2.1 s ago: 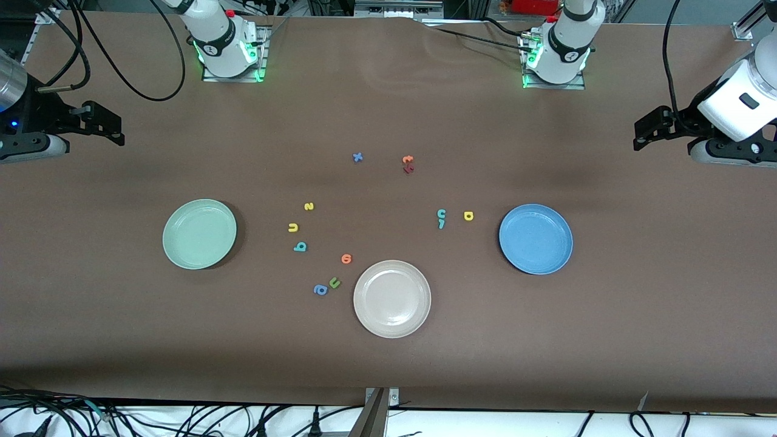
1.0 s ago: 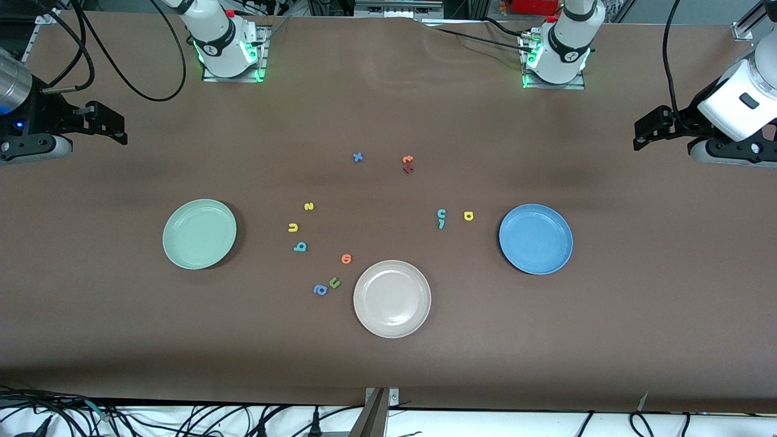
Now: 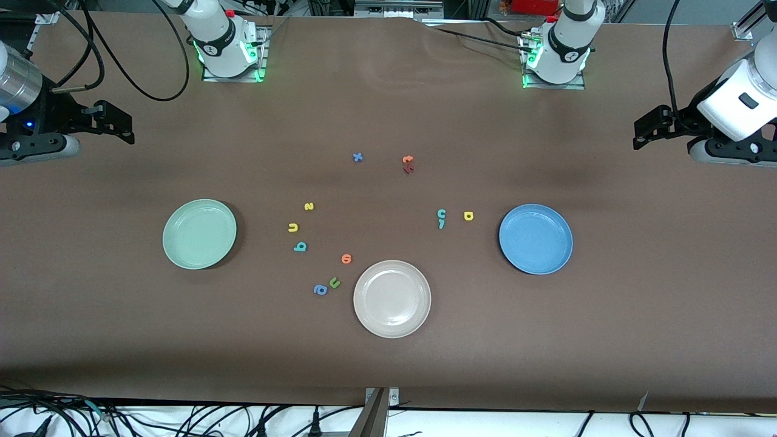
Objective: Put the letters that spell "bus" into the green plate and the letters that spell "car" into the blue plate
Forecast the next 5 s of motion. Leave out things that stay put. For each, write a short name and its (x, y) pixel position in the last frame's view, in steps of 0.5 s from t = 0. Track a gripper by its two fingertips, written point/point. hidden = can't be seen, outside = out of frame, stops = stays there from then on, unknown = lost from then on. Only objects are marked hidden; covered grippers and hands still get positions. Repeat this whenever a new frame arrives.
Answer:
robot's left gripper: (636, 144)/(686, 149) (636, 144)/(686, 149) (636, 144)/(686, 149) (636, 144)/(686, 149) (636, 144)/(686, 149) (636, 144)/(686, 149) (636, 144)/(686, 149) (636, 144)/(686, 149) (627, 146)/(675, 151) (568, 171)/(610, 181) (503, 208)/(539, 219)

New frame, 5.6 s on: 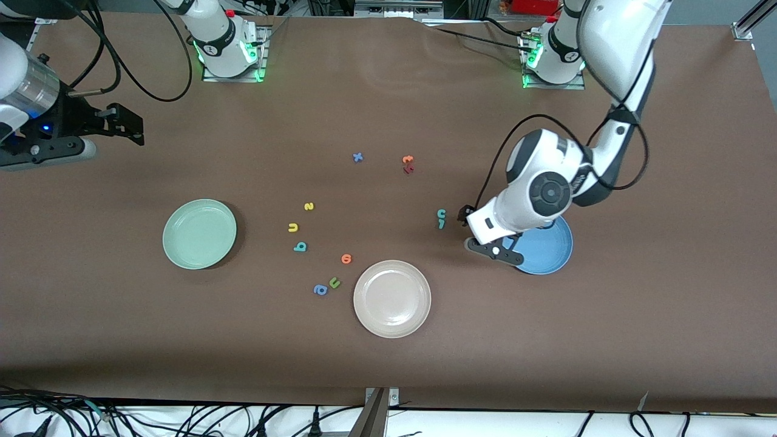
robot's left gripper: (463, 222)/(491, 232) (454, 211)/(481, 220) (455, 209)/(478, 218) (461, 212)/(472, 216) (466, 211)/(475, 215) (525, 224)/(535, 227) (520, 226)/(544, 234) (472, 224)/(505, 234) (427, 211)/(454, 219) (428, 217)/(447, 223) (433, 219)/(443, 222)
robot's right gripper: (92, 149)/(141, 142) (129, 171)/(174, 164) (193, 190)/(232, 188) (240, 205)/(274, 206) (267, 220)/(299, 221) (274, 229)/(302, 229) (279, 229)/(305, 229) (285, 230)/(303, 230) (289, 231)/(301, 230) (290, 232)/(299, 231) (258, 235)/(268, 234)

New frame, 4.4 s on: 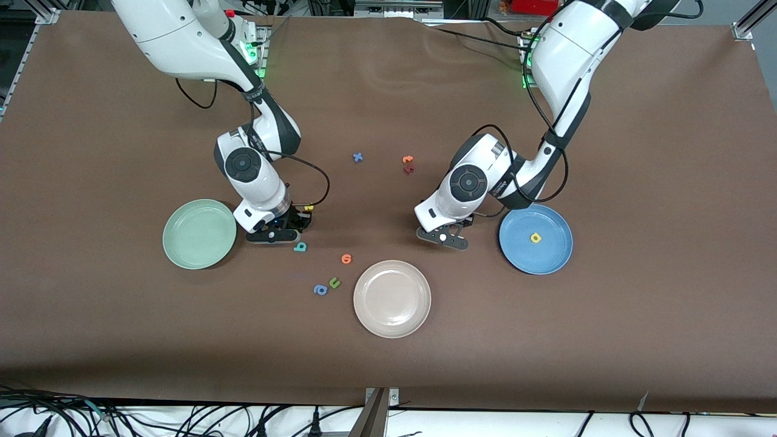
robot's left gripper: (429, 216)/(448, 222) (431, 218)/(445, 222) (436, 222)/(442, 223) (480, 228)/(486, 229) (522, 236)/(530, 238) (499, 229)/(527, 238) (443, 206)/(475, 211) (422, 204)/(447, 207) (424, 207)/(443, 209) stops
robot's right gripper: (290, 231)/(299, 231) (267, 235)/(277, 234) (211, 240)/(221, 238) (199, 241)/(215, 238) (184, 243)/(214, 237) (210, 236)/(243, 238) (269, 237)/(297, 243) (277, 251)/(301, 259) (287, 252)/(312, 258) (289, 252)/(314, 255) (289, 248)/(313, 251)

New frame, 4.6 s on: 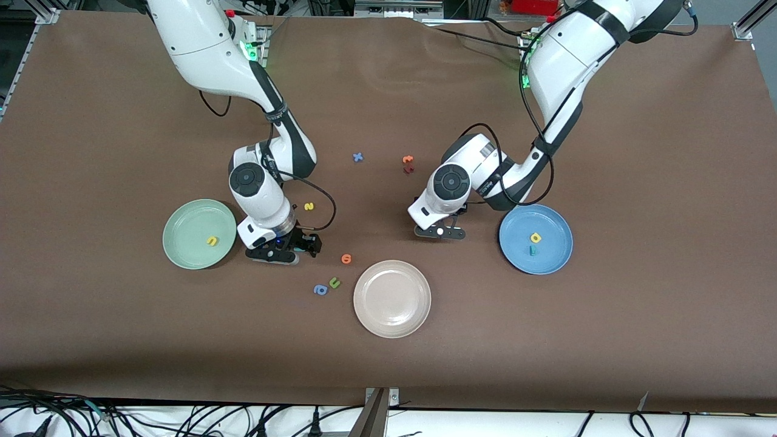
robot's left gripper: (428, 209)/(443, 210) (430, 210)/(443, 211) (437, 210)/(449, 211) (428, 198)/(446, 197) (425, 184)/(443, 183) (425, 189)/(442, 188) (429, 186)/(438, 185) (432, 185)/(435, 185) (468, 191)/(472, 191) (537, 215)/(541, 215) (529, 214)/(552, 216)
robot's right gripper: (289, 252)/(314, 255) (289, 248)/(313, 251) (289, 246)/(313, 249) (287, 247)/(311, 250) (287, 247)/(311, 250) (289, 247)/(308, 250) (293, 249)/(304, 250) (285, 248)/(297, 249) (238, 249)/(250, 249) (199, 246)/(211, 244) (187, 244)/(214, 241)

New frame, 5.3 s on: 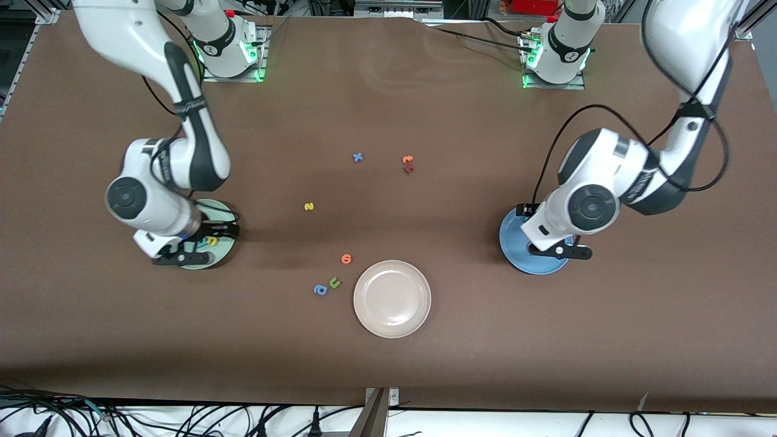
robot's left gripper: (527, 211)/(564, 214) (569, 182)/(615, 184) (621, 181)/(669, 189) (637, 148)/(687, 157) (618, 145)/(666, 154) (615, 144)/(663, 153) (617, 143)/(665, 150) (618, 143)/(666, 150) stops
robot's right gripper: (200, 236)/(233, 236) (274, 214)/(304, 221) (291, 207)/(321, 210) (293, 200)/(322, 198) (294, 210)/(321, 208) (294, 216)/(320, 214) (294, 214)/(320, 212) (298, 207)/(320, 204) (305, 207)/(315, 206) (295, 209)/(304, 208) (214, 223)/(224, 221)

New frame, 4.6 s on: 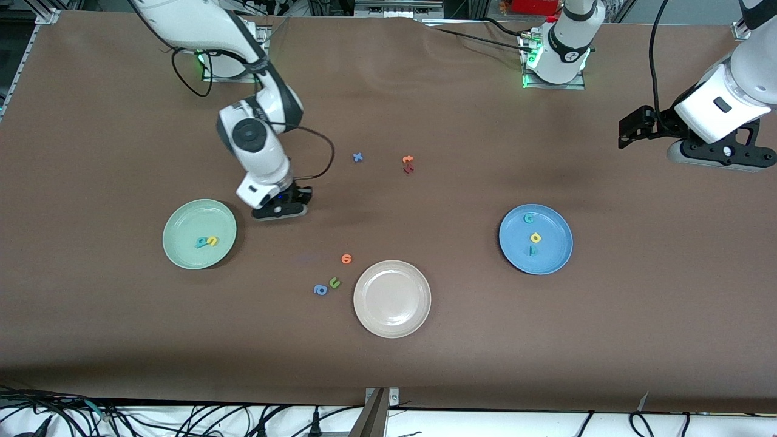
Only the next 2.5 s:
robot's right gripper: (288, 211)/(297, 210) (207, 224)/(216, 221) (192, 227)/(203, 224) (172, 226)/(206, 219) (127, 184)/(168, 175) (89, 148)/(135, 141)

